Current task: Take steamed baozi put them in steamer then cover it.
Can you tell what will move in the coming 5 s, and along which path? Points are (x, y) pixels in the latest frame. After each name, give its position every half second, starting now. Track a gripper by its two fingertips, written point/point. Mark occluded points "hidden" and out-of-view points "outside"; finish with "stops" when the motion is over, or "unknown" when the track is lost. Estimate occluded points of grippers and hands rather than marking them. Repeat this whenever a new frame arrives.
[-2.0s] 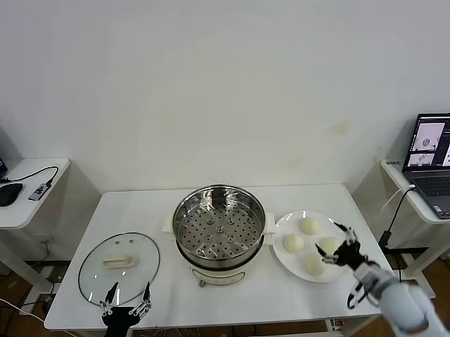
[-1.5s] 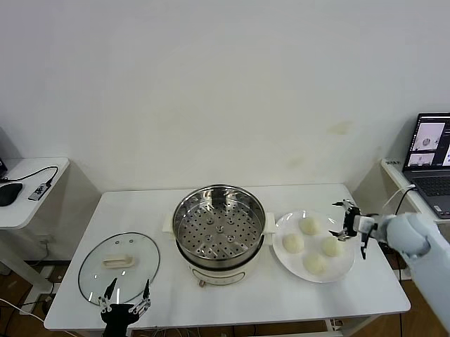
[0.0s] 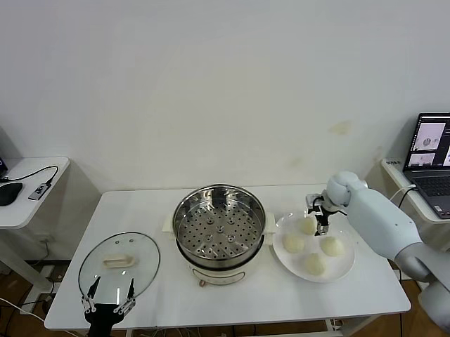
white baozi: (309, 225) (309, 225) (310, 224) (283, 214) (255, 203) (228, 193) (224, 198) (221, 202) (217, 206) stops
robot's left gripper: (101, 276)/(134, 278) (99, 274)/(133, 276) (99, 274)/(132, 276) (106, 274)/(138, 276) (107, 272)/(138, 271) (101, 270)/(132, 268) (99, 269)/(130, 266) (100, 268)/(131, 265) (99, 267)/(131, 265) (95, 261)/(127, 259) (93, 261)/(125, 260)
robot's right gripper: (309, 216)/(314, 237) (308, 220)/(312, 236) (310, 217)/(314, 230) (298, 186)/(302, 201) (249, 175)/(257, 191) (215, 195)/(228, 207) (207, 205)/(223, 212) (207, 204)/(227, 210) (207, 192)/(231, 204) (252, 174)/(268, 198) (292, 193)/(301, 218)

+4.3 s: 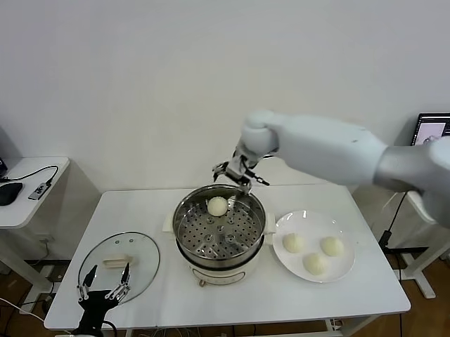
white baozi: (293, 243) (293, 243) (293, 243) (293, 243) (293, 243) (293, 243) (293, 241) (296, 223) (275, 191) (228, 193) (201, 212)
robot's left gripper: (97, 264)/(129, 262) (95, 261)/(127, 259) (92, 261)/(125, 260) (90, 261)/(123, 259) (88, 261)/(121, 260) (87, 262)/(120, 260) (87, 261)/(120, 260) (91, 257)/(124, 257) (94, 254)/(126, 255) (91, 252)/(124, 251) (91, 251)/(124, 251)
robot's right gripper: (229, 176)/(248, 196) (283, 182)/(294, 207) (297, 209)/(305, 234) (296, 226)/(304, 250) (293, 230)/(300, 253) (290, 232)/(296, 254) (291, 233)/(295, 250) (295, 209)/(299, 226) (265, 177)/(269, 196) (214, 192)/(217, 212) (198, 211)/(199, 230)

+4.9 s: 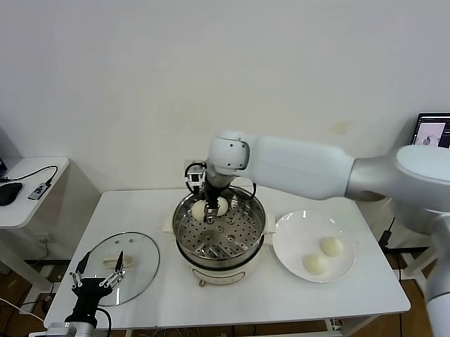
white baozi: (202, 210) (198, 221) (196, 227) stops
white baozi: (314, 263) (314, 263) (314, 263) (314, 263) (314, 263) (314, 263) (314, 263) (314, 263) (314, 258) (311, 231) (308, 204)
robot's right gripper: (199, 208)/(201, 227) (195, 217)/(196, 238) (204, 199)/(207, 224) (263, 190)/(271, 216) (308, 217)/(317, 244) (319, 242)/(329, 268) (315, 251)/(324, 277) (311, 251)/(319, 276) (310, 254)/(316, 273) (315, 239)/(320, 258) (296, 190)/(302, 210)

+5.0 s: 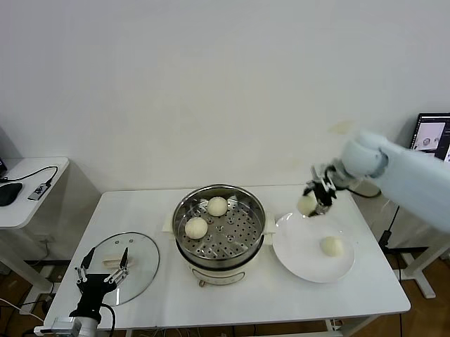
white baozi: (308, 204) (268, 213) (229, 222) (220, 237) (219, 243) stops
robot's left gripper: (96, 247)/(128, 247) (90, 249)/(123, 249) (88, 249)/(121, 248) (87, 250)/(120, 249) (87, 250)/(119, 249) (86, 246)/(119, 246) (96, 244)/(128, 245) (102, 246)/(134, 247) (100, 247)/(132, 249) stops
robot's right gripper: (296, 190)/(302, 210) (237, 188)/(248, 208) (212, 220)/(228, 235) (209, 239)/(228, 250) (205, 236)/(230, 250) (225, 201)/(246, 222) (290, 190)/(302, 216) (333, 220)/(341, 246) (340, 232)/(348, 257) (334, 234)/(340, 258) (330, 236)/(336, 258)

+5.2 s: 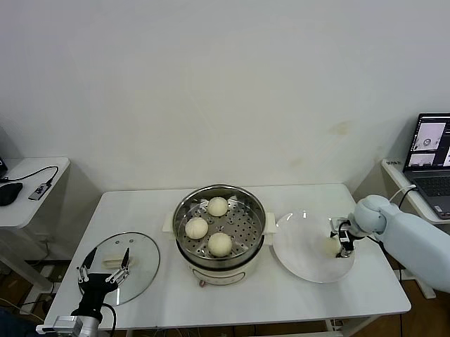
white baozi: (333, 246) (320, 225) (307, 204) (279, 189) (243, 197) (238, 216) (240, 222) stops
robot's left gripper: (98, 247)/(130, 248) (96, 246)/(128, 247) (100, 243)/(132, 244) (99, 244)/(131, 245) (96, 246)/(129, 247) (96, 246)/(128, 247) (95, 245)/(127, 245) (94, 244)/(126, 245) (94, 245)/(126, 245) (97, 247)/(129, 248) (88, 256)/(118, 267)
robot's right gripper: (331, 239)/(336, 257) (331, 236)/(335, 253) (319, 204)/(322, 222) (274, 177)/(276, 196) (241, 192)/(243, 212) (239, 211)/(242, 230) (240, 212)/(242, 233) (239, 203)/(241, 230) (244, 185)/(238, 212) (273, 169)/(253, 191) (344, 197)/(315, 206)

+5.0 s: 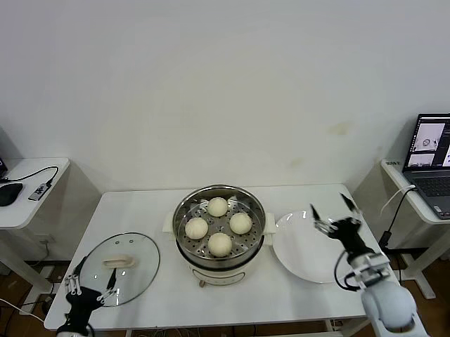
glass lid with cream handle: (119, 269) (119, 269) (119, 269) (119, 269) (119, 269) (112, 269) (96, 258) (96, 227) (145, 213) (184, 211) (200, 212)
robot's left gripper: (88, 256)/(118, 267) (94, 260)/(110, 277) (109, 249)/(117, 267) (112, 238)/(118, 256) (112, 235)/(119, 249) (112, 242)/(114, 245) (93, 231)/(94, 233) (91, 198)/(92, 200) (140, 182)/(141, 184) (180, 181)/(180, 183) (199, 183)/(200, 186)
robot's right gripper: (344, 197)/(315, 206) (387, 229)/(355, 231) (394, 245)/(361, 245) (388, 252)/(355, 253) (382, 255)/(350, 257) (381, 255)/(348, 258) (373, 254)/(341, 259) (368, 255)/(336, 261) (360, 255)/(328, 261) (357, 258)/(326, 263) (356, 260)/(325, 265)

